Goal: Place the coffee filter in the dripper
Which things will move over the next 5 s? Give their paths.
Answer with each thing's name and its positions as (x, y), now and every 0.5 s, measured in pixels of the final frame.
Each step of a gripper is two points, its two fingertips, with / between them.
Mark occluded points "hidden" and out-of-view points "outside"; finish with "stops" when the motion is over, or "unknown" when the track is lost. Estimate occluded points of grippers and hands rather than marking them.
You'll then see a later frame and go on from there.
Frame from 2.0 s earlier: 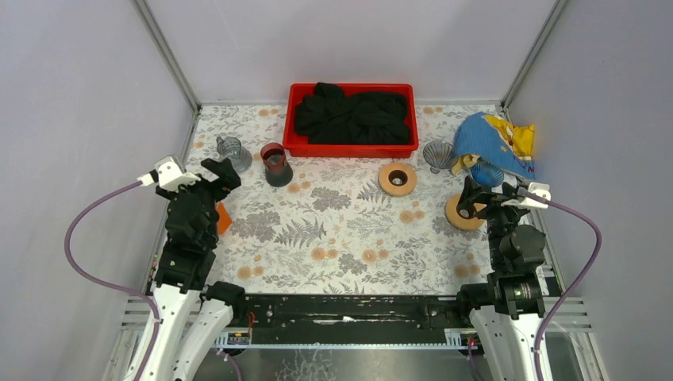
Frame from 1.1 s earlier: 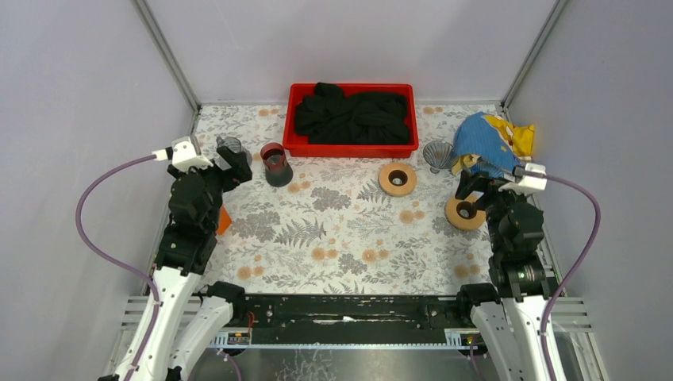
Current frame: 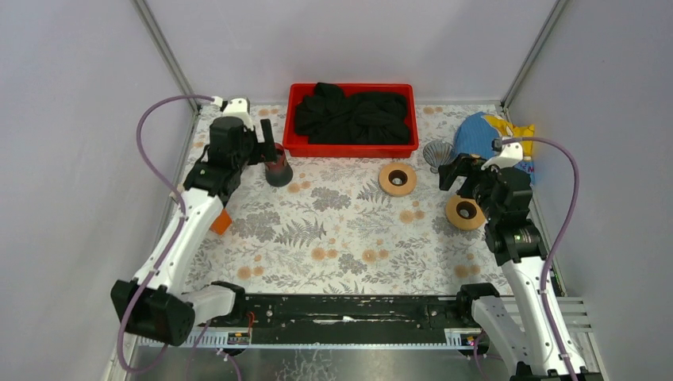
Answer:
glass carafe with red rim: (277, 165) (277, 165) (277, 165) (276, 166) (284, 170) (312, 184) (341, 198) (370, 212) stops
robot's left gripper: (239, 145)/(271, 142) (237, 143)/(266, 141) (248, 160)/(268, 153) (258, 161)/(266, 158) (267, 161)/(268, 160) (314, 166)/(314, 166) (353, 181)/(353, 181) (369, 194)/(369, 194) (370, 191)/(375, 198) (361, 170)/(378, 189) (309, 151)/(340, 168)
robot's right gripper: (441, 167)/(471, 171) (435, 173)/(465, 175) (434, 175)/(464, 177) (433, 177)/(464, 178) (432, 177)/(463, 178) (432, 177)/(463, 177) (431, 177)/(462, 178) (431, 177)/(461, 178) (429, 178)/(460, 179) (422, 178)/(451, 179) (414, 172)/(442, 174)

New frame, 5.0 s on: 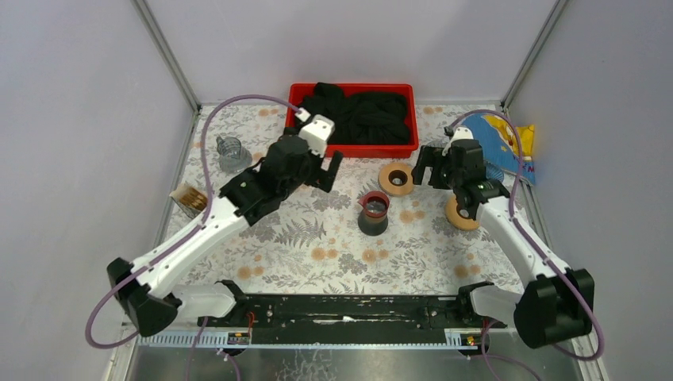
wooden ring holder: (396, 179) (396, 179) (396, 179) (396, 179) (396, 178) (398, 173) (403, 166) (395, 168) (381, 186) (376, 194) (376, 199)
robot's left gripper: (304, 152)/(335, 167) (275, 163)/(308, 173) (276, 165)/(310, 172) stops
robot's right gripper: (413, 172)/(442, 175) (408, 176)/(435, 185) (404, 173)/(428, 184) (404, 177)/(423, 186) (404, 178)/(416, 184) (407, 173)/(419, 178) (414, 167)/(427, 171) (402, 167)/(415, 168) (388, 185)/(401, 184) (384, 192)/(398, 191) (384, 196)/(397, 194)

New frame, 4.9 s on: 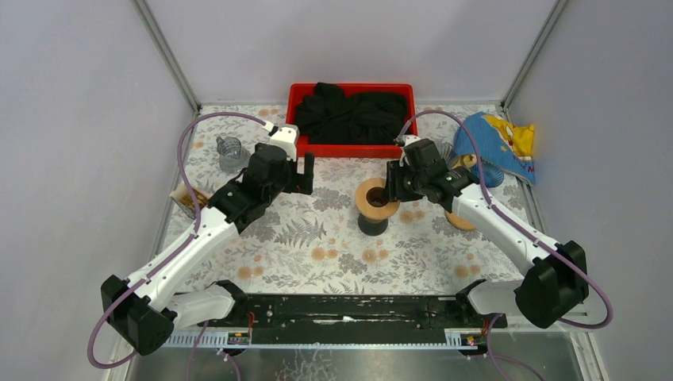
blue ribbed glass dripper: (487, 174) (487, 174) hidden hidden hidden (487, 174) (487, 174) (487, 174) (487, 173) (487, 171) (464, 165)
robot's left gripper: (280, 167)/(312, 173) (280, 167)/(312, 173) (280, 167)/(312, 173) (273, 164)/(306, 170) (259, 167)/(293, 171) (254, 169)/(288, 173) (254, 170)/(288, 173) (254, 170)/(287, 173) (254, 169)/(287, 172) (253, 169)/(286, 172) (261, 171)/(293, 174)
robot's right gripper: (384, 195)/(397, 194) (383, 198)/(397, 197) (377, 195)/(400, 193) (387, 179)/(418, 176) (431, 163)/(463, 167) (470, 159)/(499, 173) (491, 167)/(511, 182) (497, 174)/(506, 182) (496, 181)/(500, 184) (499, 179)/(500, 180) (490, 173)/(491, 173)

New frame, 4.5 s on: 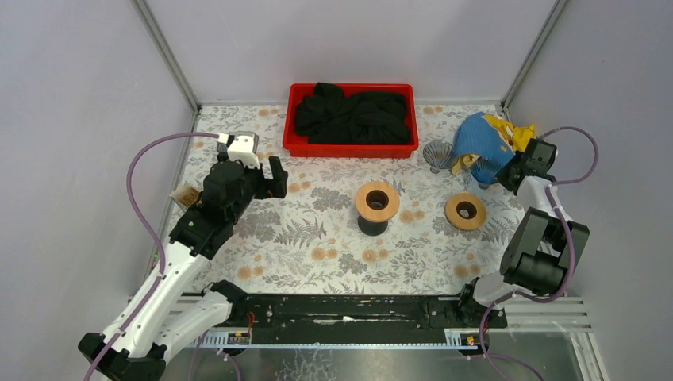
blue ribbed glass dripper: (487, 170) (462, 164) (437, 158) (414, 167) (391, 180) (379, 188) (377, 190) (374, 189) stops
robot's left gripper: (253, 169)/(286, 172) (264, 172)/(295, 175) (280, 173)/(309, 174) (297, 175)/(324, 174) (310, 177)/(337, 175) (319, 175)/(344, 173) (330, 178)/(354, 178) (344, 185)/(364, 185) (357, 183)/(367, 183) (359, 181)/(360, 181) (358, 181)/(360, 181)
robot's right gripper: (499, 178)/(500, 179) (486, 172)/(487, 173) (452, 164)/(453, 164) (420, 163)/(421, 163) (398, 177)/(399, 177) (392, 186)/(393, 186) (389, 187)/(391, 187) (386, 185)/(387, 185) stops

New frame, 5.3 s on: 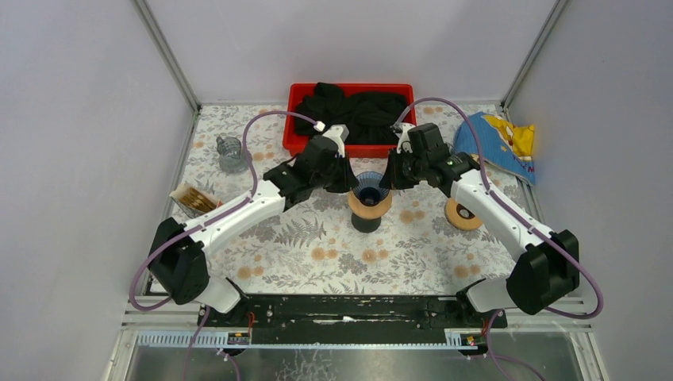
orange box of coffee filters: (205, 209) (205, 209) (205, 209) (205, 209) (205, 209) (205, 209) (205, 209) (207, 209) (212, 208) stops
robot's left gripper: (358, 182)/(359, 182) (355, 185)/(361, 186) (344, 174)/(363, 175) (297, 162)/(324, 159) (251, 172)/(278, 161) (205, 178)/(227, 162) (196, 191)/(207, 181) (204, 194)/(211, 187) (210, 191)/(211, 191) (221, 189)/(221, 189) (212, 191)/(220, 189)
robot's right gripper: (381, 186)/(382, 186) (380, 187)/(384, 186) (375, 178)/(389, 176) (381, 180)/(407, 175) (400, 185)/(430, 180) (411, 191)/(442, 187) stops

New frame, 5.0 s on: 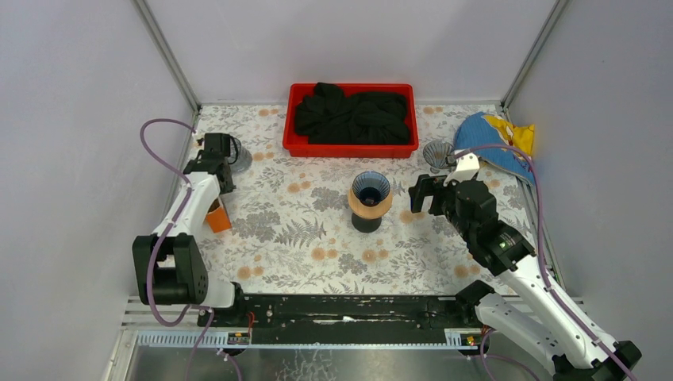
robot's left gripper: (212, 191)/(220, 189) (199, 184)/(213, 178) (195, 190)/(203, 186) (200, 191)/(206, 188) (201, 188)/(206, 185) (202, 180)/(204, 179) stops

